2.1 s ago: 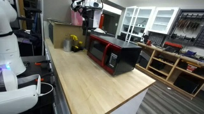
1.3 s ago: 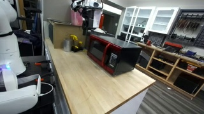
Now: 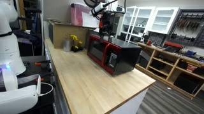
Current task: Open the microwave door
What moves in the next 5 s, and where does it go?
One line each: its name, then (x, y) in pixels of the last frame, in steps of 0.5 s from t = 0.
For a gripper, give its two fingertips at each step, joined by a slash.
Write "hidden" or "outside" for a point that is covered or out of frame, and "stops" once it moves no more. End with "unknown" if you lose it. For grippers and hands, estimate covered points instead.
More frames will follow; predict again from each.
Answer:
gripper: (110, 42)/(102, 42) (110, 43)/(101, 43) (110, 43)/(101, 43) (109, 44)/(101, 43) (108, 47)/(100, 46) (111, 51)/(103, 50) (111, 50)/(104, 50) (108, 52)/(105, 51) (108, 52)/(105, 51) (108, 52)/(105, 51) (104, 51)/(102, 51)

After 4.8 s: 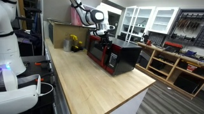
red microwave door: (97, 51) (94, 51) (93, 52) (93, 52) (93, 52) (93, 52) (94, 52) (94, 52) (93, 52) (93, 52) (91, 52)
gripper: (107, 51)/(105, 51) (99, 51)/(96, 50) (90, 51)/(84, 51) (90, 40)/(81, 41) (99, 35)/(88, 36) (107, 41)/(96, 41) (107, 42)/(97, 41) (104, 45)/(94, 42) (103, 45)/(93, 42) (101, 43)/(91, 40) (97, 43)/(87, 40)

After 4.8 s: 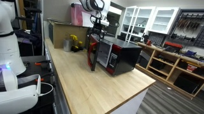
red microwave door: (92, 52) (89, 52) (86, 51) (82, 51) (79, 50) (77, 48) (76, 48) (75, 47) (75, 46) stops
gripper: (98, 43)/(89, 40) (94, 42)/(85, 39) (89, 41)/(79, 38) (84, 41)/(75, 37) (81, 39)/(71, 36) (78, 37)/(68, 34) (75, 39)/(66, 36) (74, 38)/(65, 35) (73, 37)/(63, 34) (73, 35)/(64, 33) (72, 35)/(65, 32)

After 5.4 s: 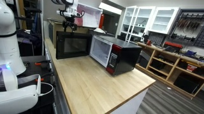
red microwave door: (74, 45) (74, 45) (73, 44) (73, 43) (74, 43) (75, 45) (78, 48) (84, 50) (88, 51) (90, 51) (92, 52)
gripper: (72, 34)/(65, 32) (72, 35)/(65, 32) (72, 35)/(65, 32) (72, 34)/(65, 32) (72, 34)/(66, 32) (72, 27)/(65, 26) (71, 21)/(65, 20) (75, 23)/(68, 21) (80, 31)/(74, 29) (82, 35)/(75, 33) (86, 34)/(79, 33)

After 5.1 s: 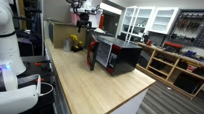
red microwave door: (92, 52) (92, 52) (92, 52) (92, 52) (92, 52) (92, 52) (92, 52) (92, 52) (89, 52) (85, 51) (81, 49)
gripper: (87, 34)/(80, 33) (93, 30)/(86, 30) (94, 32)/(88, 32) (94, 32)/(88, 32) (98, 35)/(93, 35) (102, 38)/(99, 38) (104, 42)/(101, 41) (102, 45)/(99, 44) (97, 44)/(95, 42) (91, 42)/(91, 41) (88, 41)/(89, 40)

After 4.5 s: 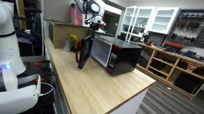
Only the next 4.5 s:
red microwave door: (85, 51) (81, 49) (77, 48) (75, 45) stops
gripper: (91, 43)/(91, 41) (88, 41)/(90, 40) (84, 39)/(86, 39) (79, 38)/(83, 38) (76, 38)/(81, 39) (76, 38)/(80, 39) (79, 37)/(80, 39) (89, 35)/(86, 36) (96, 26)/(91, 27) (96, 19)/(90, 19)

